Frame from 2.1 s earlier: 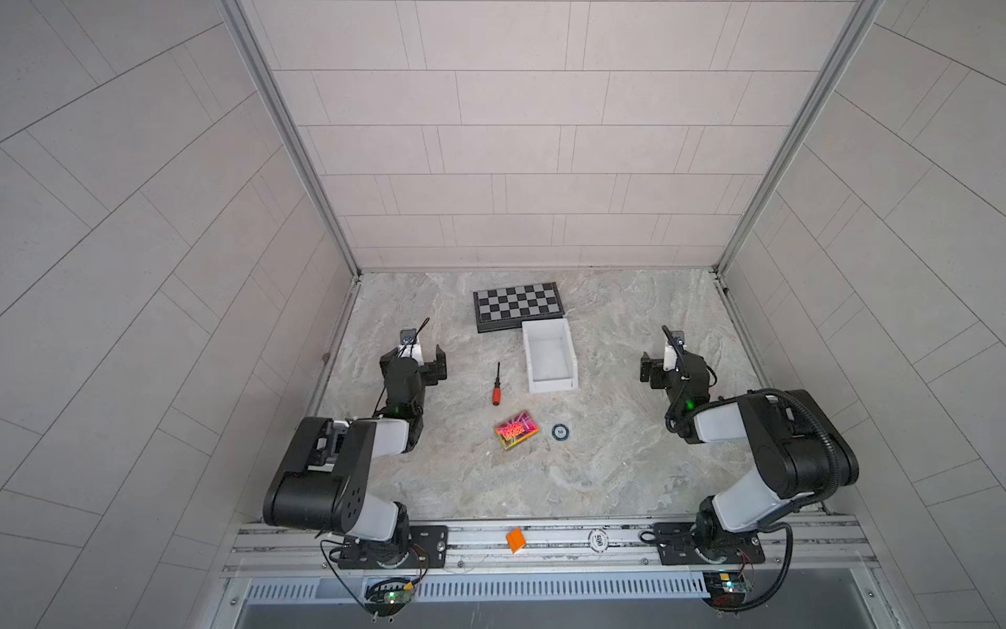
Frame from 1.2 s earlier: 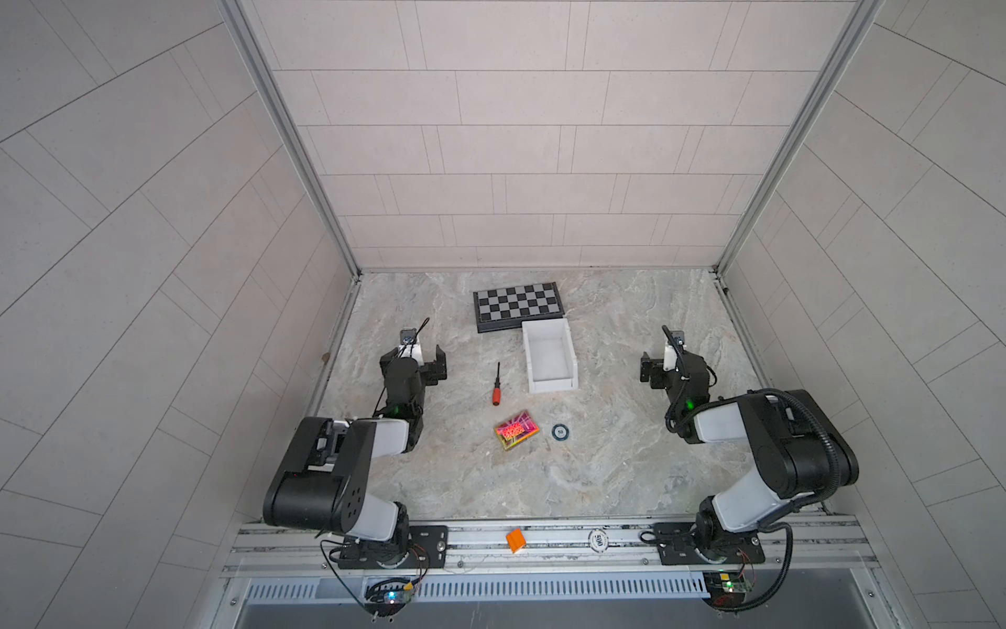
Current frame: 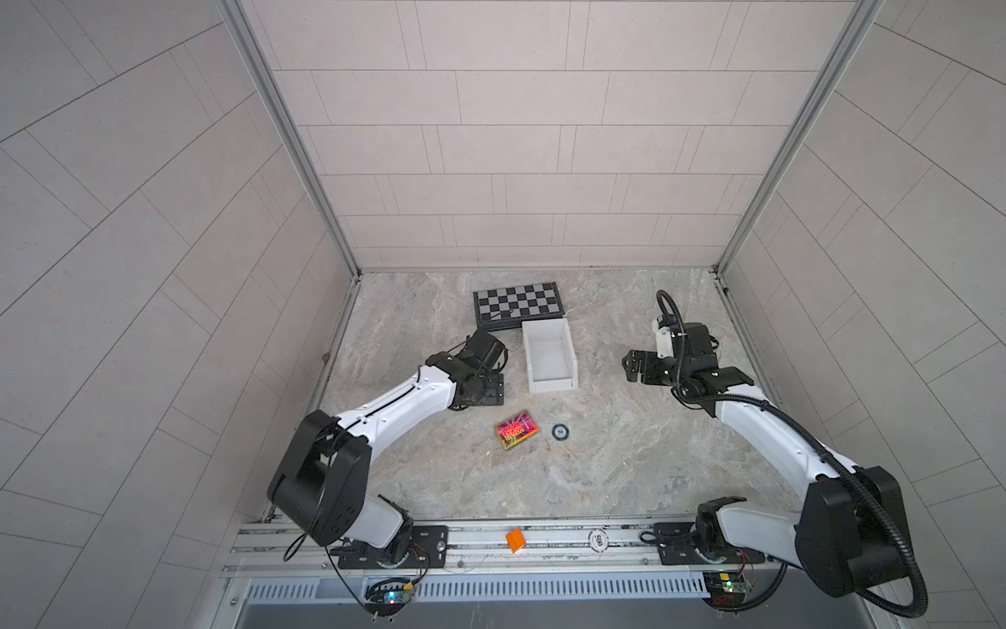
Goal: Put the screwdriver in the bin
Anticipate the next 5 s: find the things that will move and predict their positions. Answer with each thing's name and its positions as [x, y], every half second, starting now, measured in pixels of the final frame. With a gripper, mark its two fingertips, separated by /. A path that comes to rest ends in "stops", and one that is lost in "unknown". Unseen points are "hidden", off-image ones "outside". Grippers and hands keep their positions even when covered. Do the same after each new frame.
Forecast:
red-handled screwdriver: hidden hidden hidden hidden hidden [497, 387] [479, 390] [464, 392] [461, 393] [468, 390] [486, 379]
left gripper: [473, 396]/[500, 395] [474, 396]/[505, 397] [476, 396]/[510, 398] [477, 396]/[513, 399] [479, 394]/[513, 397] [485, 389]/[518, 393] [484, 384]/[517, 389] [462, 394]/[498, 394] [445, 404]/[476, 397] [461, 398]/[473, 397] [493, 380]/[504, 381]

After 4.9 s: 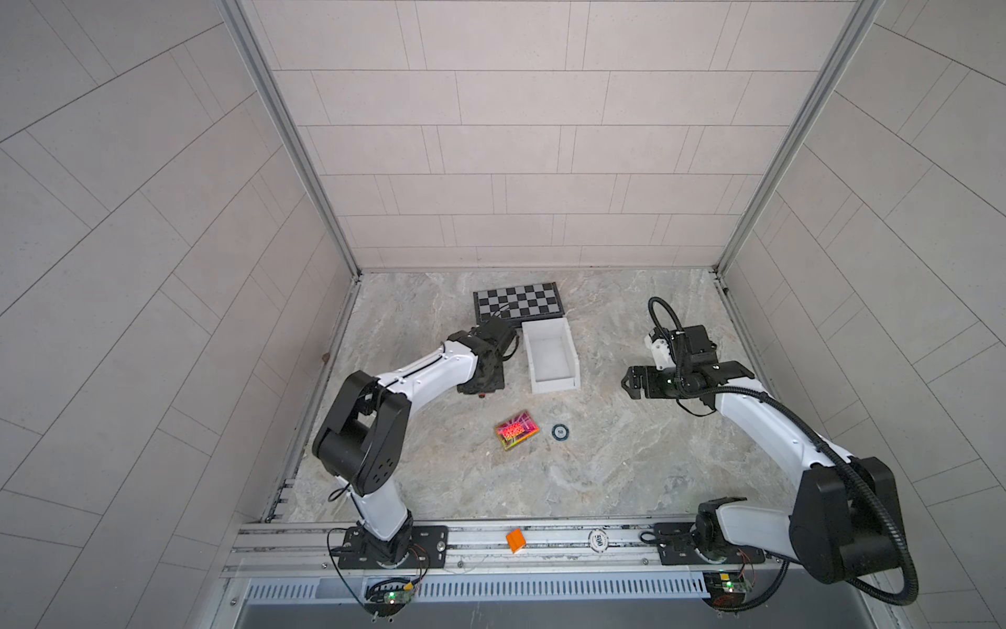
red-handled screwdriver: [486, 379] hidden [550, 357] stops
left gripper: [479, 385]/[490, 387] [549, 357]/[560, 360] [545, 361]/[556, 365] [540, 363]/[562, 369] [541, 353]/[568, 360] [544, 328]/[573, 335] [490, 326]/[526, 333] [395, 351]/[444, 347] [374, 373]/[422, 362] [381, 356]/[425, 349] [387, 349]/[429, 343]
right gripper: [624, 393]/[629, 371] [629, 393]/[632, 371] [630, 396]/[633, 374] [630, 398]/[633, 376] [632, 398]/[635, 375] [636, 393]/[640, 370] [632, 375]/[633, 350] [613, 374]/[614, 349] [645, 367]/[678, 362] [643, 356]/[682, 355] [648, 349]/[687, 349]

